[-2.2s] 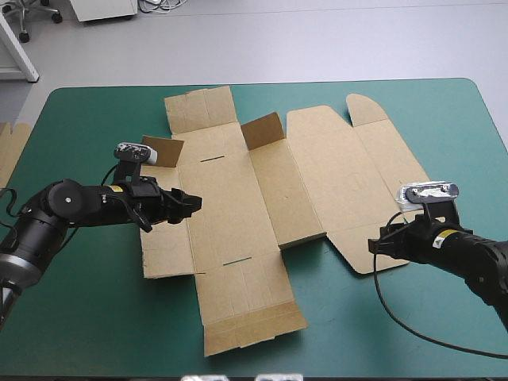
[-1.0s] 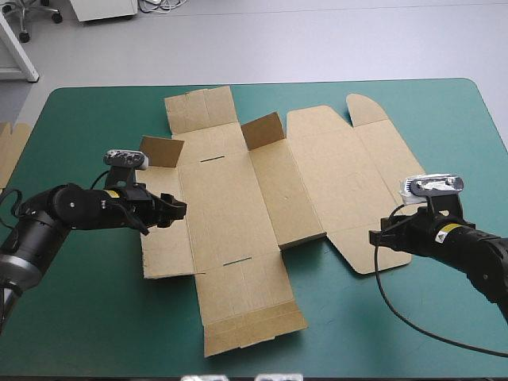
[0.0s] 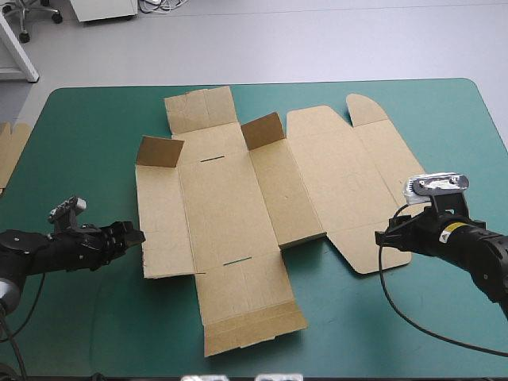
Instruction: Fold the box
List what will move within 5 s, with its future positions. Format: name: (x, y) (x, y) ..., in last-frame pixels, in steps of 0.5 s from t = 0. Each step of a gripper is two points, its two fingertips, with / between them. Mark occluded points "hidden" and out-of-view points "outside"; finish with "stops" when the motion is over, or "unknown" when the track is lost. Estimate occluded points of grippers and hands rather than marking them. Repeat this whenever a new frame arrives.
brown cardboard box: (271, 210) (271, 210) (271, 209) (273, 208) (275, 206) (271, 211) (268, 209) (263, 218) (253, 228) (255, 228) (265, 223)
left gripper: (144, 236)/(139, 243) (162, 233)/(154, 245) (171, 233)/(167, 238) (166, 223)/(164, 227) (160, 211)/(159, 215) (153, 200)/(150, 203) (161, 164)/(159, 167) (175, 150)/(173, 153) (189, 130)/(187, 132) (207, 120)/(205, 120) (227, 117)/(226, 114)
right gripper: (390, 222)/(395, 221) (390, 223)/(395, 221) (388, 225)/(393, 224) (388, 225)/(393, 224) (388, 225)/(393, 224) (388, 226)/(393, 224) (388, 227)/(393, 226) (386, 227)/(391, 226) (386, 226)/(391, 224) (388, 223)/(393, 222) (397, 214)/(402, 212)

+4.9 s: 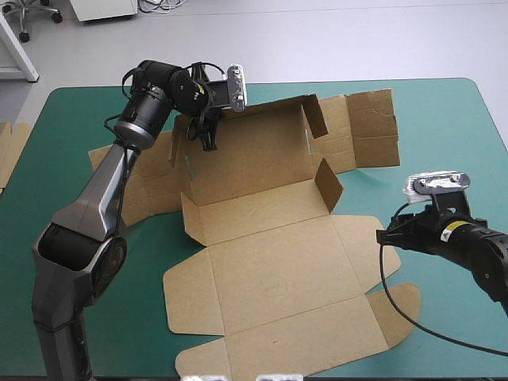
brown cardboard box: (262, 225) (274, 219) (275, 229) (269, 230) (265, 233) (258, 236) (257, 235) (257, 234) (253, 233) stops
left gripper: (221, 118)/(221, 116) (243, 114)/(242, 111) (244, 124)/(243, 121) (237, 141)/(238, 138) (230, 155)/(231, 151) (226, 158)/(227, 154) (226, 156)/(227, 152) (227, 153)/(228, 149) stops
right gripper: (391, 221)/(396, 219) (415, 193)/(420, 192) (414, 170)/(419, 169) (408, 166)/(412, 164) (393, 128)/(398, 125) (370, 95)/(374, 95) (364, 102)/(367, 103) (352, 110)/(355, 113) (350, 129)/(353, 131) (340, 152)/(343, 155) (332, 161)/(334, 164)

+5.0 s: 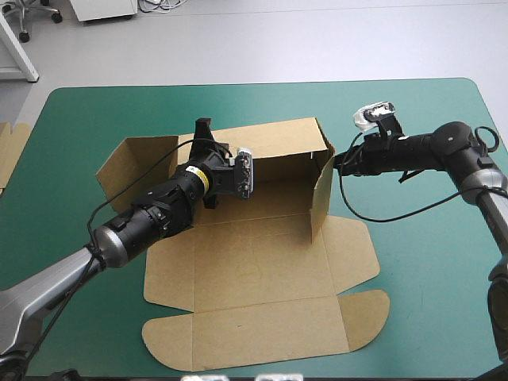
right gripper: (332, 160)/(334, 164) (328, 171)/(330, 174) (320, 182)/(322, 185) (311, 192)/(313, 196) (306, 190)/(308, 194) (302, 188)/(304, 192) (320, 195)/(323, 198) (338, 202)/(341, 204) (357, 193)/(360, 196) (375, 147)/(378, 150) (363, 130)/(365, 133)

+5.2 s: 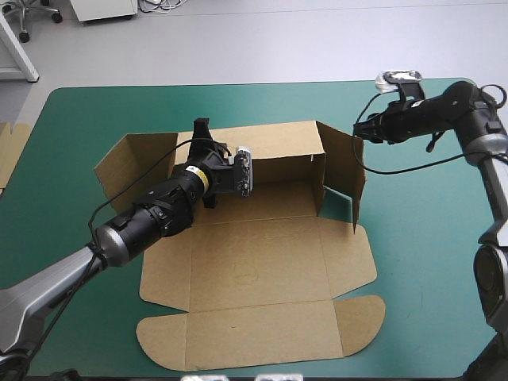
right gripper: (354, 129)/(356, 132) (344, 144)/(346, 147) (328, 172)/(331, 176) (312, 187)/(314, 191) (306, 185)/(309, 189) (301, 185)/(305, 187) (296, 181)/(310, 179) (297, 174)/(318, 171) (299, 173)/(318, 170) (304, 171)/(313, 169) (304, 170)/(310, 168)

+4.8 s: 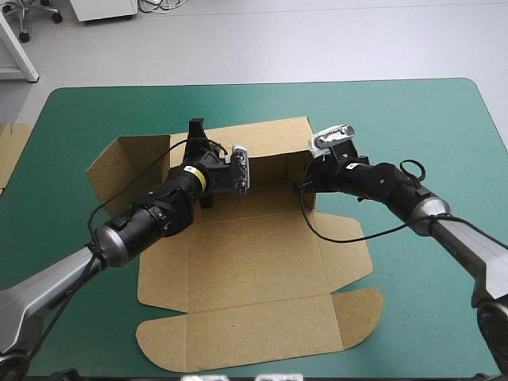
brown cardboard box: (242, 234) (243, 236) (246, 245) (247, 248) (247, 248) (250, 247) (254, 246) (260, 243) (270, 237) (280, 232) (292, 240)
left gripper: (220, 150)/(221, 146) (220, 156)/(220, 145) (228, 179)/(223, 146) (241, 195)/(236, 157) (235, 194)/(230, 155) (204, 175)/(208, 142) (173, 155)/(186, 128) (142, 145)/(157, 124) (111, 147)/(120, 132) (80, 149)/(83, 139) (65, 149)/(64, 143)
right gripper: (305, 170)/(310, 168) (303, 170)/(309, 168) (301, 171)/(306, 169) (300, 171)/(306, 169) (301, 170)/(307, 169) (304, 170)/(310, 168) (307, 169)/(312, 167) (314, 164)/(319, 163) (326, 156)/(332, 154) (339, 147)/(345, 145) (345, 149)/(351, 148)

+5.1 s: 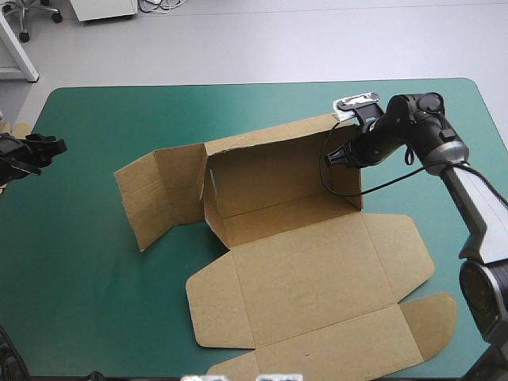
brown cardboard box: (295, 244) (294, 242) (294, 234) (294, 233) (294, 233) (294, 233) (294, 233) (292, 233) (283, 226) (287, 217) (292, 213)
left gripper: (65, 148)/(64, 142) (66, 148)/(65, 142) (68, 149)/(67, 142) (69, 149)/(68, 142) (70, 148)/(69, 141) (72, 148)/(70, 141) (76, 148)/(73, 141) (79, 148)/(77, 142) stops
right gripper: (344, 152)/(350, 151) (338, 157)/(351, 155) (331, 148)/(357, 143) (333, 146)/(359, 142) (345, 158)/(371, 153) (355, 178)/(382, 174) (345, 183)/(370, 177) (328, 171)/(351, 166) (334, 156)/(342, 154) (340, 145)/(345, 144) (343, 143)/(348, 141)

